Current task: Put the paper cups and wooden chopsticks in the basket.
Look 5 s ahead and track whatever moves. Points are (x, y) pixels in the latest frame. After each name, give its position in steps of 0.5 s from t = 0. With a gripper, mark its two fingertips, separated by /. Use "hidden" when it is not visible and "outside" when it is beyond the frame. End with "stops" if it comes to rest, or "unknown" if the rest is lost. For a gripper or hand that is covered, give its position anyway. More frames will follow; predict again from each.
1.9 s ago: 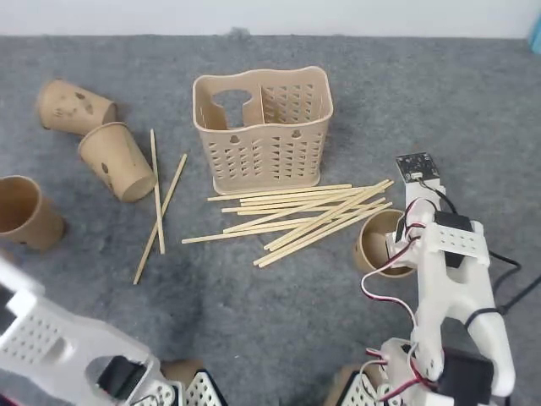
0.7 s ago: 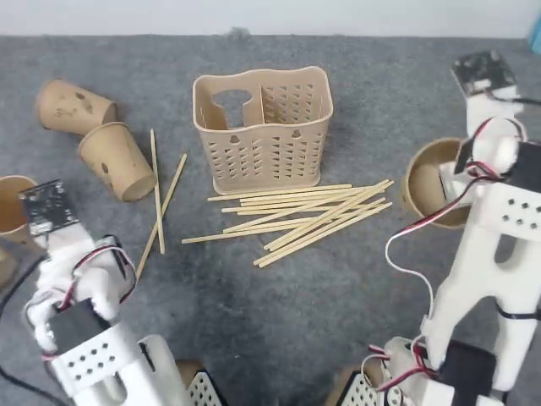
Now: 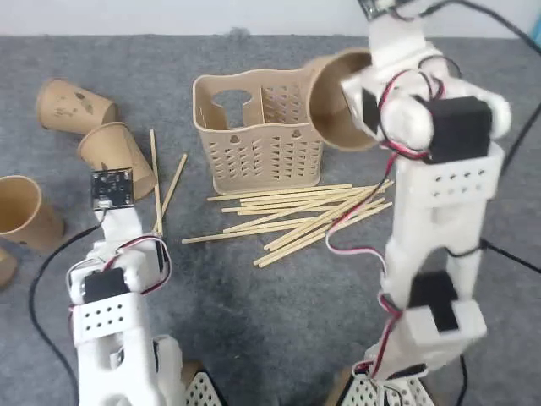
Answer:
brown paper cup: (348, 100) (321, 83) (310, 91) (309, 92) (307, 89) (285, 92) (285, 93) (290, 98) stops
left gripper: (140, 254)/(150, 253) (142, 255)/(151, 254) (143, 255)/(152, 254) (143, 255)/(152, 255) (143, 255)/(152, 255) (143, 255)/(152, 255) (143, 255)/(152, 255) (143, 255)/(152, 255) (129, 231)/(138, 230) (106, 191)/(115, 188) (82, 150)/(93, 146)
right gripper: (360, 108)/(372, 106) (331, 93)/(342, 90) (320, 94)/(331, 91) (319, 94)/(331, 90) (323, 91)/(343, 86) (324, 93)/(358, 88) (339, 123)/(369, 117) (341, 175)/(363, 171) (347, 213)/(365, 210) (357, 242)/(372, 238) (367, 270)/(380, 267)

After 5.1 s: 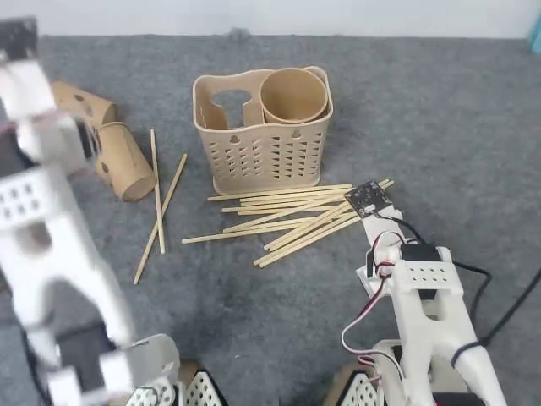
brown paper cup: (118, 162) (118, 162) (118, 162) (120, 166) (114, 172) (134, 193) (136, 218) (128, 228) (125, 232) stops
wooden chopstick: (157, 191) (157, 191) (157, 191) (159, 191) (157, 191) (168, 192) stops
left gripper: (78, 142)/(88, 138) (83, 117)/(93, 112) (86, 124)/(100, 115) (90, 138)/(108, 125) (88, 145)/(100, 137) (113, 170)/(121, 166) (128, 206)/(138, 203) (114, 227)/(128, 220) (97, 236)/(114, 225) (84, 237)/(103, 224) (90, 243)/(116, 232)

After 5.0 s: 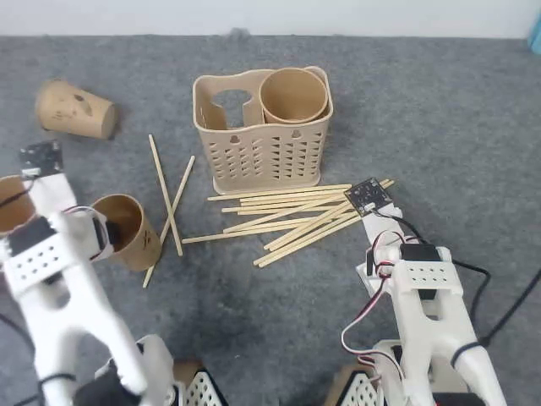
brown paper cup: (125, 232) (123, 234) (148, 153) (187, 77) (270, 41) (284, 61) (287, 74) (291, 86) (293, 95) stops
left gripper: (90, 243)/(116, 232) (98, 235)/(107, 230) (122, 166)/(129, 161) (158, 97)/(165, 92) (232, 48)/(242, 45) (239, 65)/(249, 62) (185, 70)/(202, 64) (131, 75)/(156, 65) (34, 101)/(59, 86) (31, 155)/(55, 140) (31, 196)/(54, 180)

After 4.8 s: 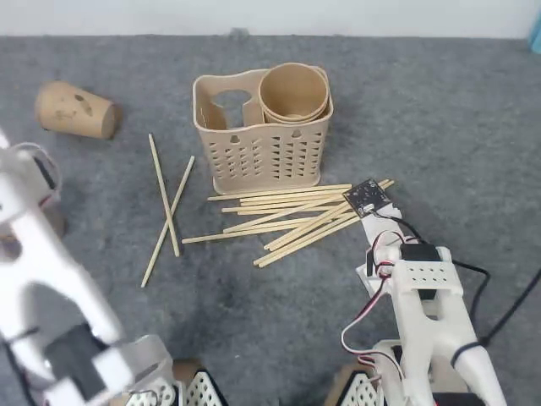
brown paper cup: (25, 212) (25, 212) (24, 211) (22, 206) (35, 195) (39, 142) (144, 92) (249, 42) (271, 46) (272, 63) (280, 74)
left gripper: (29, 188)/(52, 173) (35, 208)/(57, 191) (34, 203)/(46, 195) (32, 197)/(41, 191) (46, 184)/(55, 178) (51, 130)/(61, 125) (151, 83)/(162, 80) (252, 35)/(264, 34) (279, 44)/(292, 44) (287, 66)/(302, 66) outside

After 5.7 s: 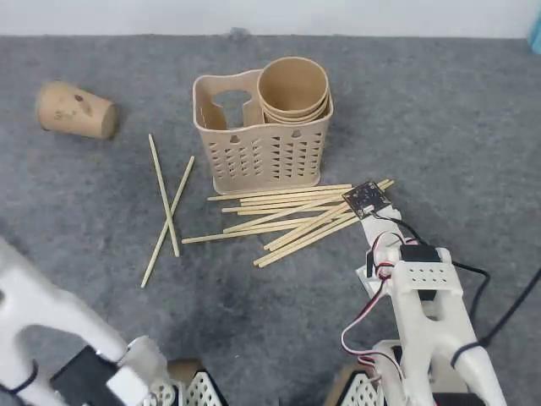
brown paper cup: hidden (2, 262) (2, 262) (2, 262) (7, 273) (26, 301) (48, 323) (35, 333) (33, 337) (33, 335) (39, 308)
left gripper: outside outside outside outside outside (14, 272)/(28, 267) (24, 301)/(37, 294) (0, 332)/(8, 318) (6, 335)/(15, 324) (11, 333)/(21, 325) (18, 309)/(27, 302)

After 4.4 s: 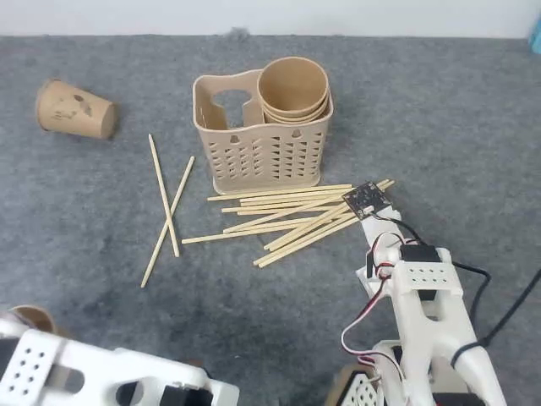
brown paper cup: (32, 340) (38, 313) (43, 287) (88, 161) (184, 57) (248, 149) (272, 275) (268, 311) (256, 314) stops
left gripper: (10, 338)/(19, 329) (16, 314)/(25, 306) (23, 291)/(31, 284) (62, 172)/(72, 165) (150, 56)/(161, 51) (219, 17)/(230, 14) (178, 48)/(190, 43) (131, 142)/(143, 136) (117, 233)/(128, 229) (97, 224)/(111, 215) (78, 221)/(93, 210)
right gripper: (369, 276)/(381, 272) (369, 276)/(381, 272) (369, 276)/(381, 272) (369, 276)/(381, 272) (369, 276)/(381, 272) (369, 276)/(381, 272) (369, 276)/(381, 272) (369, 276)/(381, 273) (359, 275)/(370, 271) (313, 277)/(322, 267) (276, 301)/(279, 284)

